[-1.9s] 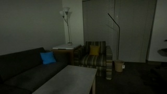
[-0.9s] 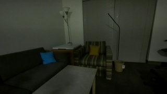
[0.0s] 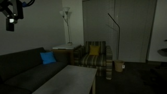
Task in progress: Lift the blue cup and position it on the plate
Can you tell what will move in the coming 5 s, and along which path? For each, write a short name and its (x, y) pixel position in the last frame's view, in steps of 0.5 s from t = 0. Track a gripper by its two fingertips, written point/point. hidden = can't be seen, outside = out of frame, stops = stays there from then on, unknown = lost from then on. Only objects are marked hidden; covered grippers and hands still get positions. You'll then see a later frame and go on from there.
robot gripper: (10, 31)/(0, 33) (9, 39)/(0, 41) (9, 51)/(0, 55) (9, 58)/(0, 62) (16, 72)/(0, 76) (21, 83)/(0, 87) outside outside outside outside outside

